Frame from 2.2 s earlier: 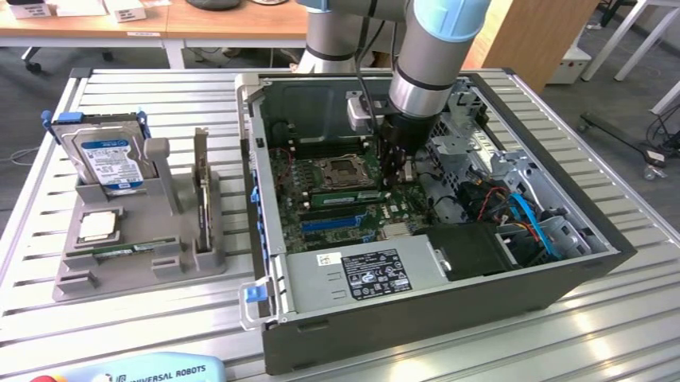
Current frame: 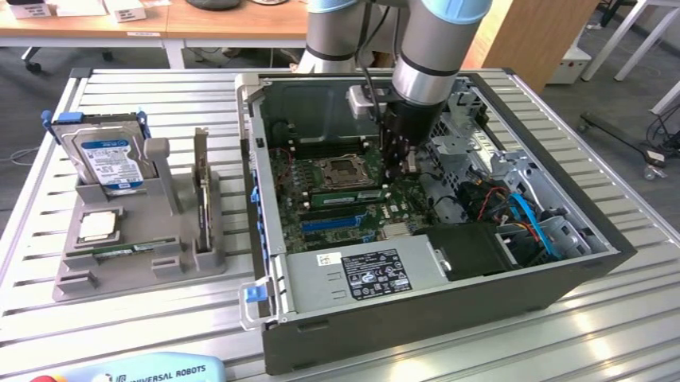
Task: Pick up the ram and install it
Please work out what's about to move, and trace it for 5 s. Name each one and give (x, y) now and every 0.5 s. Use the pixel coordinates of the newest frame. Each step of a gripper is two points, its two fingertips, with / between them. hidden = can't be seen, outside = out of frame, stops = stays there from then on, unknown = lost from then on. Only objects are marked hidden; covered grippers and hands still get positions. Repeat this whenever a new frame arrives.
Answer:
gripper: (386, 180)/(386, 180) (379, 181)/(379, 181) (369, 182)/(370, 182) (361, 183)/(361, 183) (353, 183)/(353, 183) (346, 184)/(346, 184) (341, 185)/(341, 185) (337, 185)/(337, 185) stops

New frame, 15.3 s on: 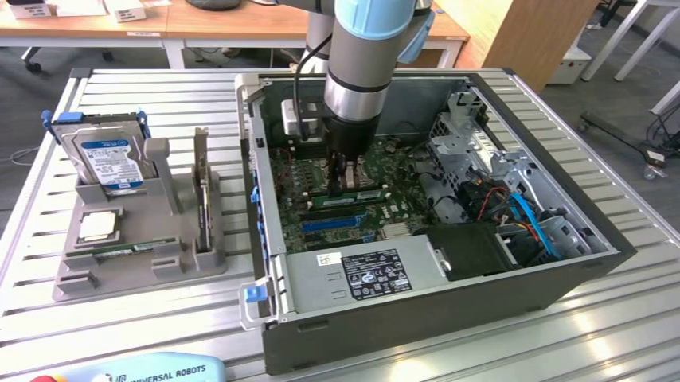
gripper: (334, 194)/(334, 194) (334, 194)/(334, 194) (335, 191)/(335, 191) (336, 185)/(336, 185) (337, 181)/(337, 181) (338, 177)/(338, 178) (338, 177)/(338, 177) (339, 177)/(339, 177) (345, 176)/(345, 176) (352, 176)/(352, 176) (359, 175)/(359, 175)

